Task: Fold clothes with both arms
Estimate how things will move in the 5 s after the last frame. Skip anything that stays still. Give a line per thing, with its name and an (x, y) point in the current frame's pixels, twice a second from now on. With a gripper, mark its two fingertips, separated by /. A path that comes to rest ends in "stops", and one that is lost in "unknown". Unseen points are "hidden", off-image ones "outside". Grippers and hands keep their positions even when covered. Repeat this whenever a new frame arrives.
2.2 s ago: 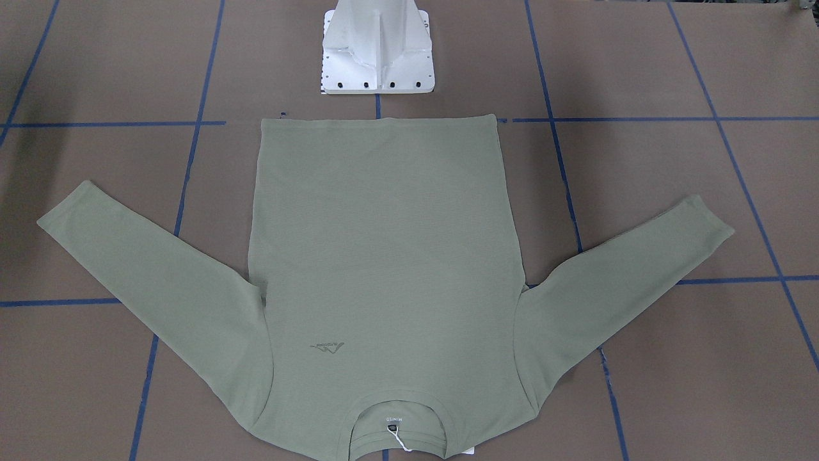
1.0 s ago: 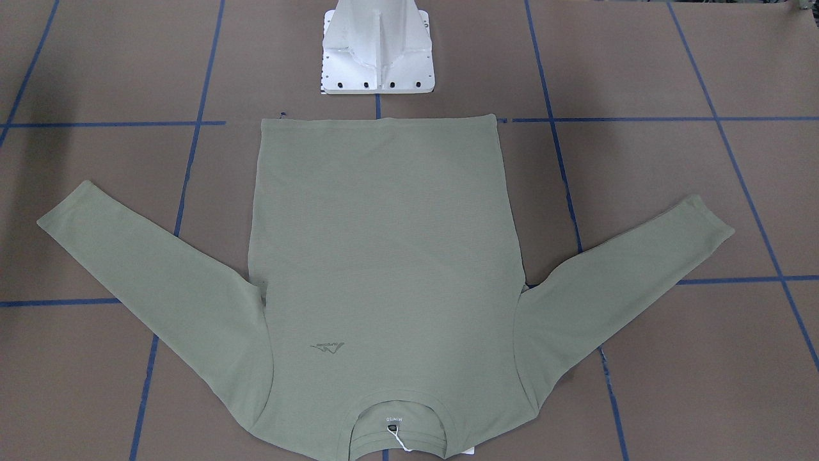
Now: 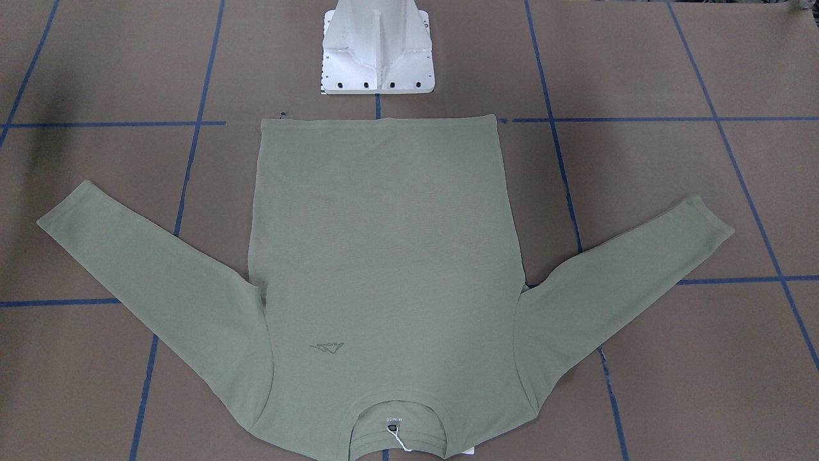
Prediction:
green long-sleeve shirt: (385, 291) (385, 291) (385, 291) (385, 291) (385, 291) (385, 291) (385, 291) (385, 291) (388, 291) (392, 292) (403, 292)
robot's right gripper: outside (49, 209)/(5, 208) (55, 224)/(21, 225) (52, 228)/(19, 228) (60, 226)/(29, 226) (62, 225)/(31, 225) (62, 226)/(34, 225) (53, 228)/(50, 228) (64, 221)/(62, 221) (109, 233)/(108, 233) (215, 264)/(214, 263)

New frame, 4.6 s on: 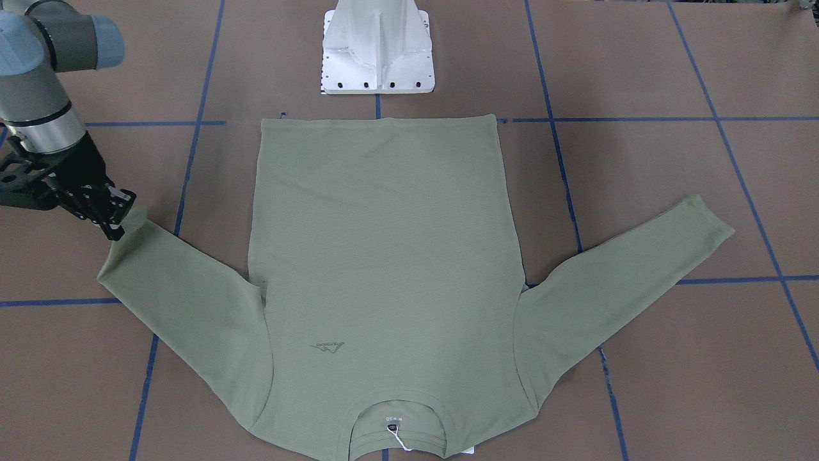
green long-sleeve shirt: (393, 292) (404, 292) (414, 292) (420, 291) stops
robot's left gripper: outside outside outside outside outside outside outside outside outside/(763, 158) (766, 182)/(714, 163) (756, 197)/(708, 181)
robot's right gripper: (117, 237)/(116, 237) (230, 268)/(228, 268) (382, 287)/(380, 286) (477, 270)/(475, 270) (512, 242)/(510, 242) (521, 245)/(512, 244) (543, 249)/(492, 240) (471, 293)/(407, 281) (229, 327)/(157, 331) outside outside

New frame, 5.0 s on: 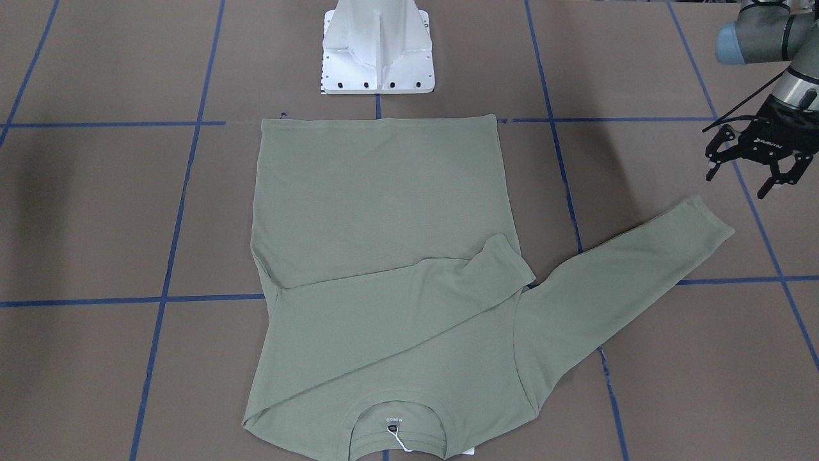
green long-sleeve shirt: (421, 291) (421, 291) (421, 291) (421, 291) (421, 291) (421, 291) (416, 292) (410, 293) (403, 293) (396, 293) (392, 292)
robot's left gripper: (757, 197)/(709, 180) (731, 203)/(687, 186) (715, 208)/(682, 194) (708, 208)/(685, 198) (706, 208)/(683, 198) (696, 206)/(691, 204) (685, 208)/(684, 208) (641, 241)/(639, 241) (543, 287)/(541, 287) (387, 292)/(385, 291) (317, 241)/(315, 240)

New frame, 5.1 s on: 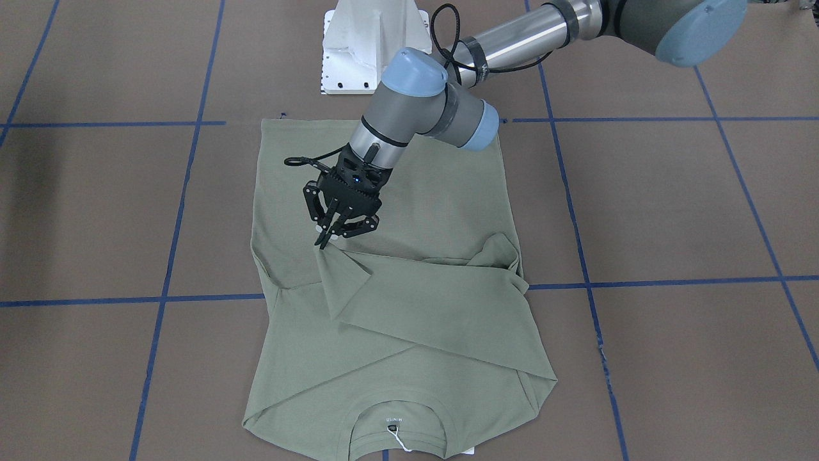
robot's left gripper: (313, 236)/(312, 235) (305, 225)/(303, 223) (325, 235)/(296, 214) (434, 264)/(387, 241) (574, 255)/(521, 229) (650, 247)/(595, 220) (668, 236)/(615, 208) stops
robot's right gripper: outside outside outside outside (134, 263)/(71, 277) (290, 246)/(234, 251) (355, 262)/(310, 262) (358, 267)/(322, 266) (356, 266)/(327, 266) (356, 264)/(333, 263) (355, 263)/(335, 263)

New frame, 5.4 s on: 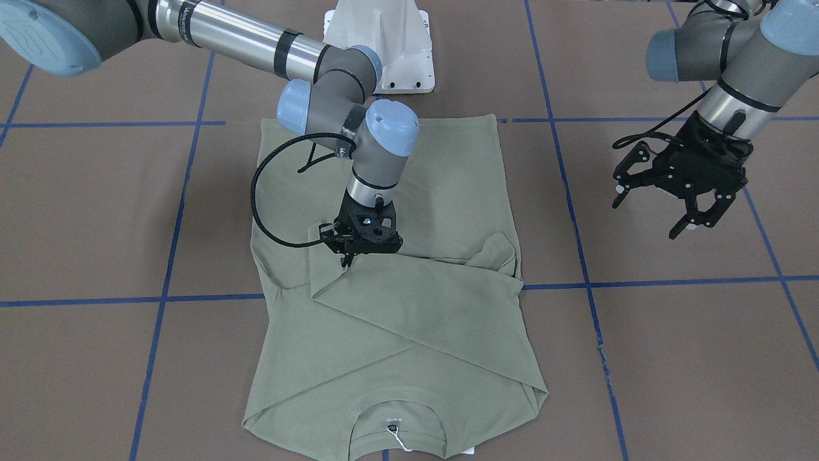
robot's left gripper: (668, 235)/(616, 207) (667, 235)/(615, 206) (667, 234)/(615, 206) (666, 234)/(614, 205) (659, 227)/(606, 202) (604, 181)/(556, 162) (536, 135)/(496, 123) (513, 121)/(486, 118) (509, 126)/(486, 126) (502, 126)/(479, 126) (500, 124)/(477, 124)
robot's right gripper: (345, 265)/(344, 265) (313, 270)/(312, 270) (278, 273)/(277, 273) (279, 276)/(269, 277) (290, 254)/(243, 261) (272, 176)/(221, 180) (284, 123)/(245, 124) (287, 113)/(252, 114) stops

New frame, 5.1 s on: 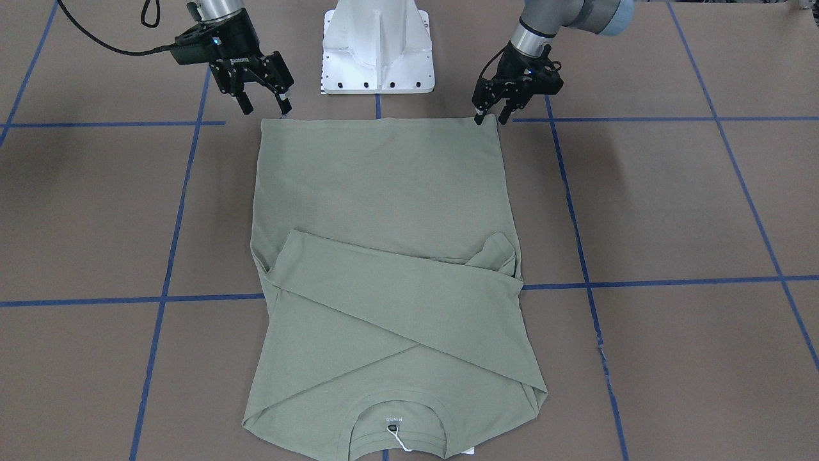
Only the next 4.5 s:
robot's left gripper: (500, 124)/(477, 124) (496, 125)/(477, 125) (496, 125)/(477, 125) (498, 125)/(478, 124) (496, 125)/(478, 125) (490, 127)/(485, 127) (488, 125)/(487, 125) (480, 116)/(479, 116) (473, 107)/(473, 107) (472, 104)/(471, 103)
robot's right gripper: (287, 114)/(252, 115) (288, 114)/(253, 114) (288, 114)/(253, 115) (288, 114)/(253, 115) (289, 114)/(253, 115) (288, 114)/(253, 115) (287, 117)/(252, 117) (270, 124)/(246, 118) (273, 127)/(247, 120) (276, 129)/(251, 122)

